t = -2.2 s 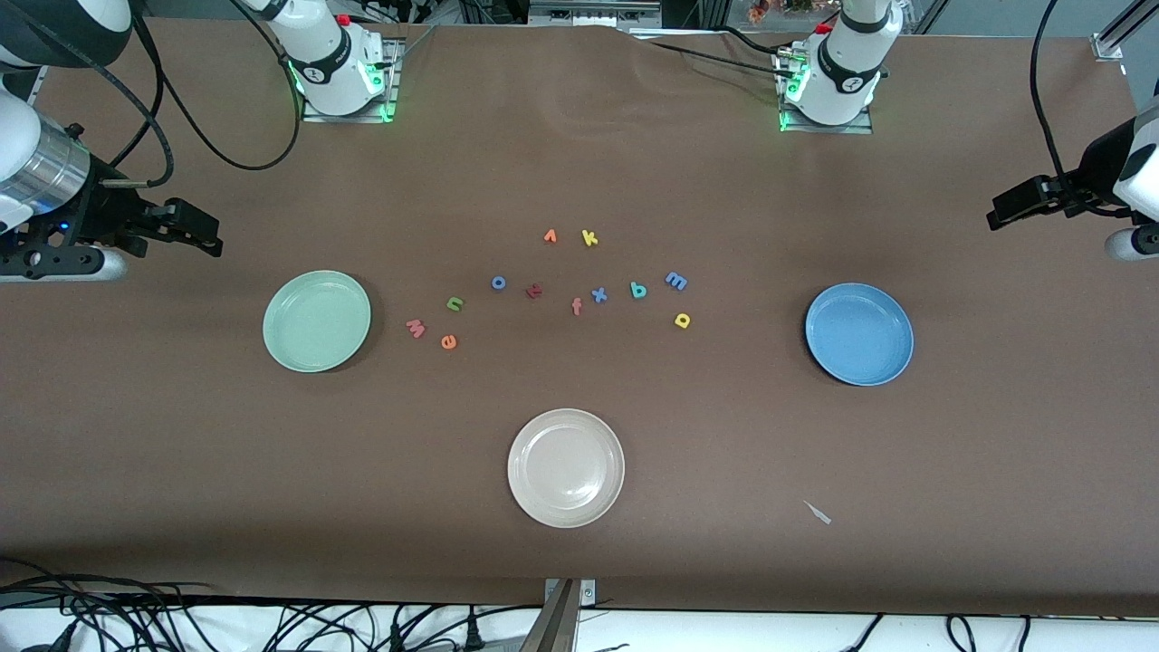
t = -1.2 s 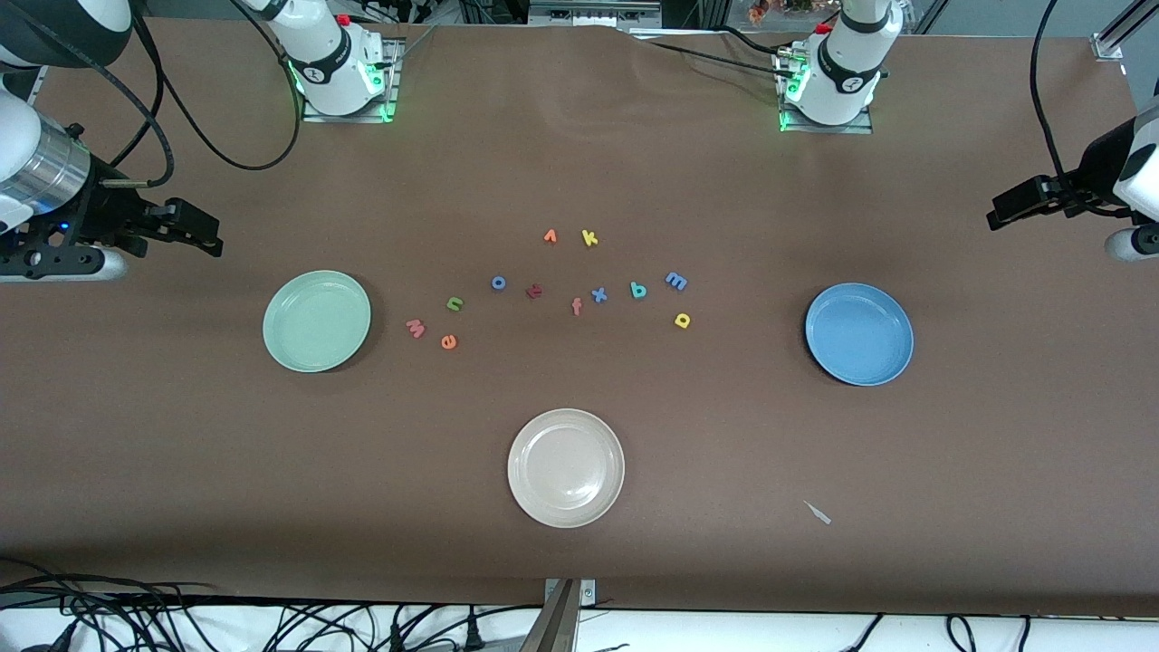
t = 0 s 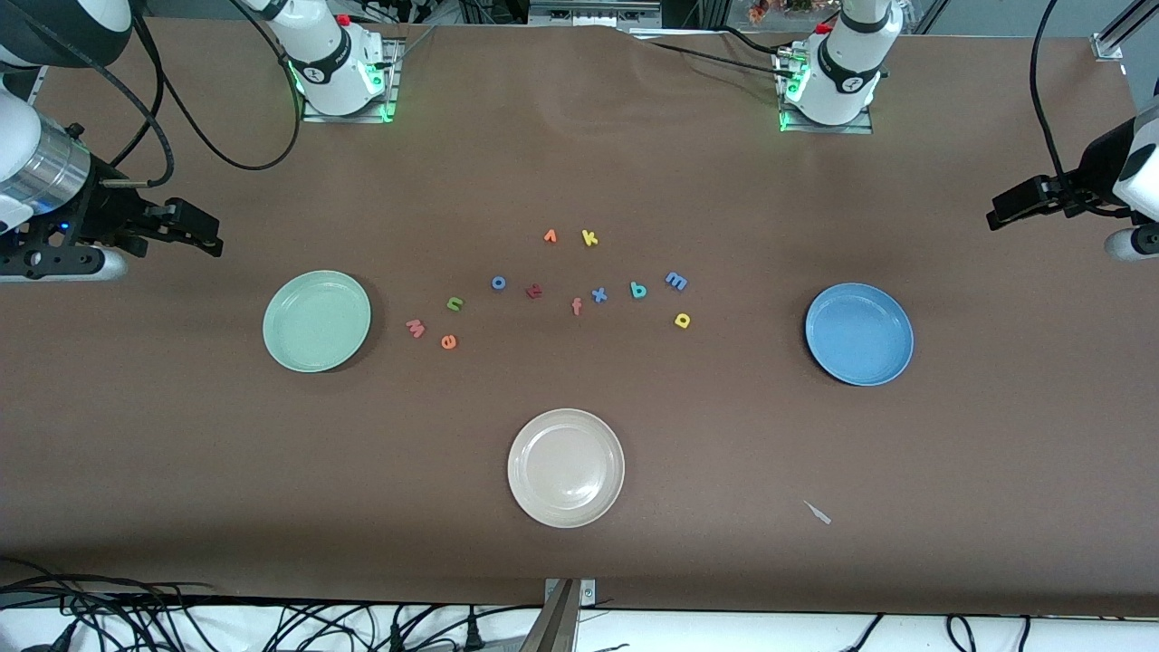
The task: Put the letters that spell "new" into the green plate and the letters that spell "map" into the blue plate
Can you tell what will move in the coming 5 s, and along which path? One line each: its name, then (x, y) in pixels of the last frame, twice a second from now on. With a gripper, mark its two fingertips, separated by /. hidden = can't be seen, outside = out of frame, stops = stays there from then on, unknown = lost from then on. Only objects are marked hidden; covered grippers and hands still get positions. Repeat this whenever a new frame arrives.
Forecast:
robot's left gripper: (991, 222)/(1061, 210) (991, 222)/(1061, 210) (991, 222)/(1061, 210) (991, 222)/(1061, 210) (991, 222)/(1061, 210) (992, 222)/(1062, 210) (989, 225)/(1058, 213) (962, 271)/(1026, 260) (875, 308)/(931, 293) (757, 319)/(800, 289) (699, 307)/(732, 274)

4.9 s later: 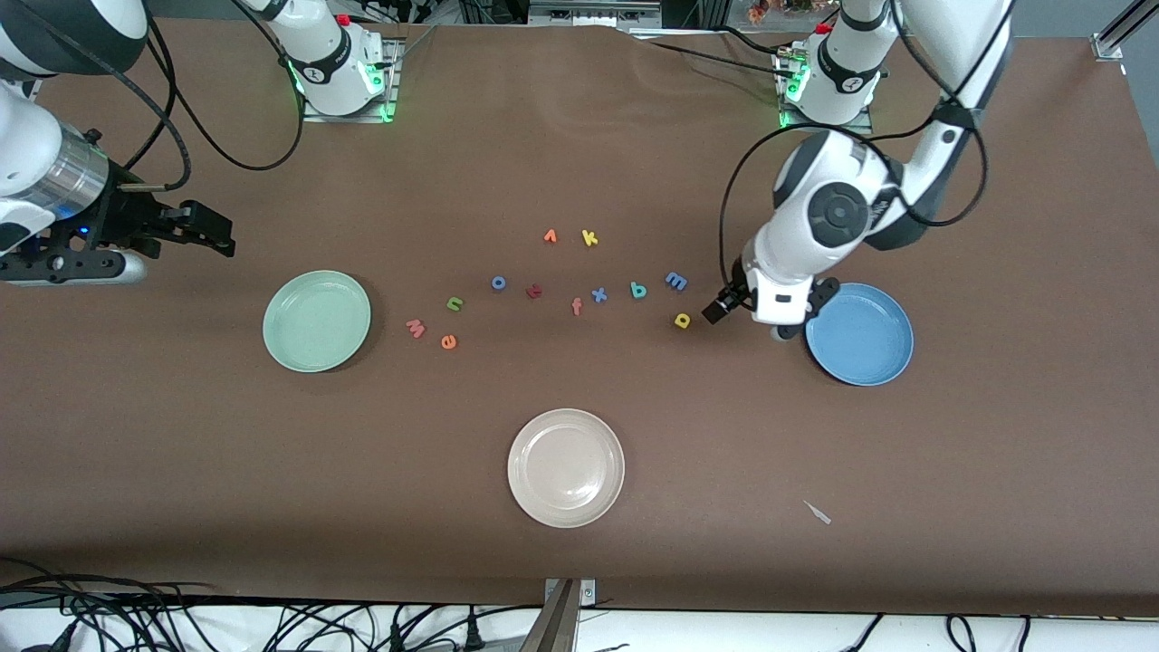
pink letter w: (415, 328) (415, 328) (415, 328) hidden hidden hidden hidden hidden hidden hidden (326, 335)
blue letter m: (675, 281) (675, 281) hidden hidden hidden hidden hidden hidden hidden hidden (857, 335)
robot's left gripper: (710, 312)/(745, 279) (681, 301)/(710, 267) (669, 301)/(694, 270) (663, 292)/(684, 267) (667, 286)/(675, 277) (683, 286)/(692, 276) (762, 295)/(775, 290) (851, 316)/(865, 317) (832, 329)/(872, 334) (744, 333)/(792, 326) (674, 329)/(717, 313)
robot's right gripper: (162, 252)/(230, 250) (208, 275)/(273, 272) (267, 306)/(326, 305) (338, 301)/(388, 311) (392, 296)/(432, 318) (396, 313)/(432, 336) (400, 316)/(433, 336) (409, 324)/(428, 335) (402, 329)/(418, 338) (331, 330)/(349, 336) (304, 318)/(334, 327)

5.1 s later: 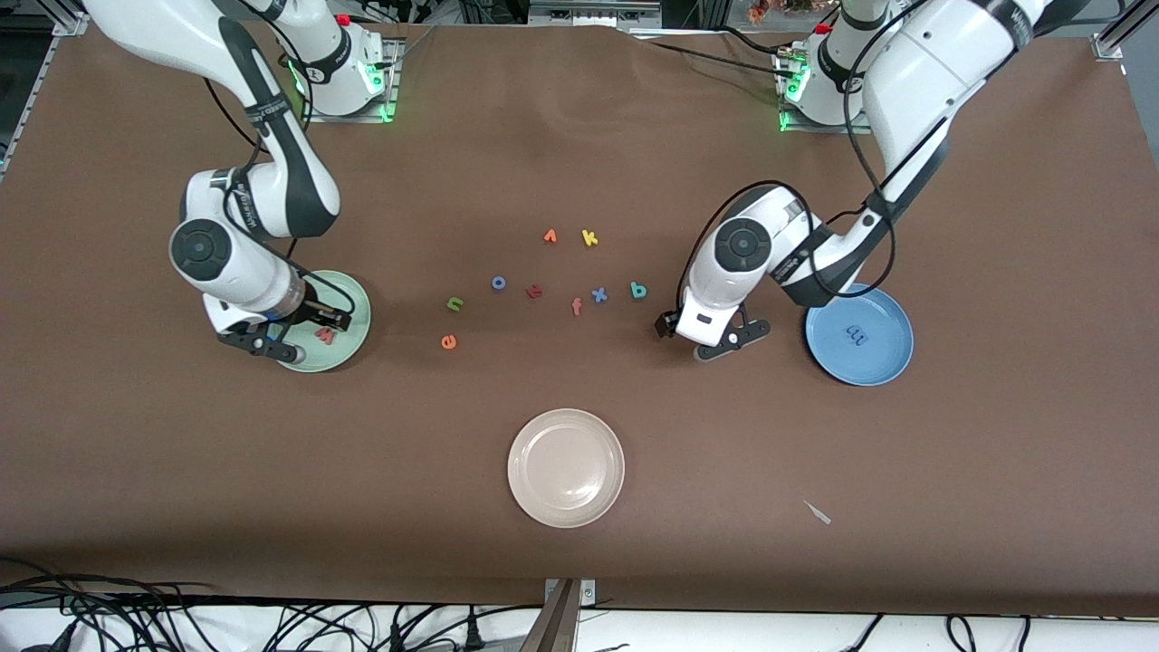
orange letter e: (447, 340) (447, 340) (447, 340) (446, 341) (441, 345) (436, 348) hidden (317, 317) stops
robot's left gripper: (670, 331)/(713, 314) (668, 332)/(705, 316) (665, 327)/(693, 314) (670, 325)/(686, 318) (685, 323)/(699, 317) (763, 328)/(779, 325) (851, 325)/(868, 328) (812, 319)/(859, 325) (710, 309)/(758, 301) (635, 293)/(679, 279) (622, 294)/(660, 283)
robot's right gripper: (310, 316)/(341, 326) (391, 309)/(422, 324) (433, 319)/(463, 334) (431, 330)/(461, 344) (443, 339)/(457, 345) (431, 345)/(443, 350) (331, 326)/(346, 329) (303, 303)/(331, 308) (382, 291)/(409, 301) (435, 285)/(462, 297) (443, 289)/(470, 299)

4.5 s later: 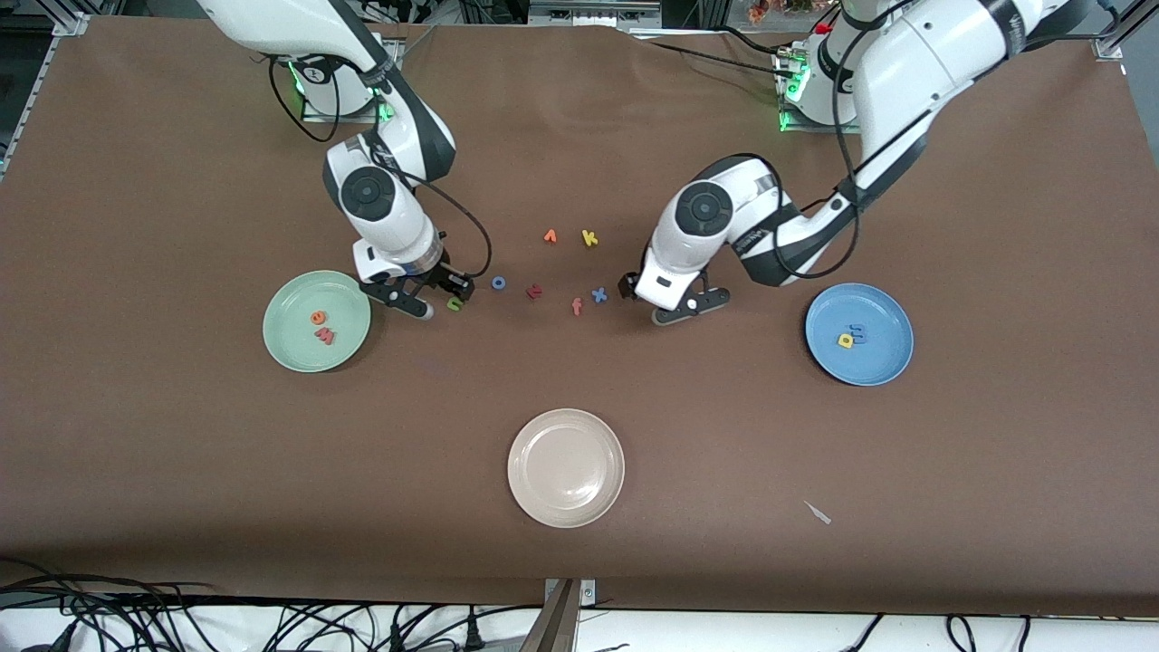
green letter n: (455, 302) hidden hidden (455, 302) (455, 302) hidden hidden (321, 298) stops
robot's left gripper: (635, 293)/(679, 279) (622, 294)/(660, 283) (628, 294)/(655, 286) (628, 291)/(651, 285) (639, 295)/(652, 291) (726, 303)/(741, 302) (850, 312)/(865, 316) (882, 312)/(916, 322) (932, 315)/(990, 325) (982, 296)/(1049, 292) (980, 247)/(1053, 244)
robot's right gripper: (435, 285)/(462, 297) (443, 289)/(470, 299) (434, 297)/(461, 307) (438, 296)/(464, 306) (446, 300)/(461, 306) (422, 310)/(434, 314) (318, 310)/(333, 313) (302, 289)/(347, 299) (257, 274)/(315, 284) (167, 233)/(235, 234) (164, 229)/(232, 229)

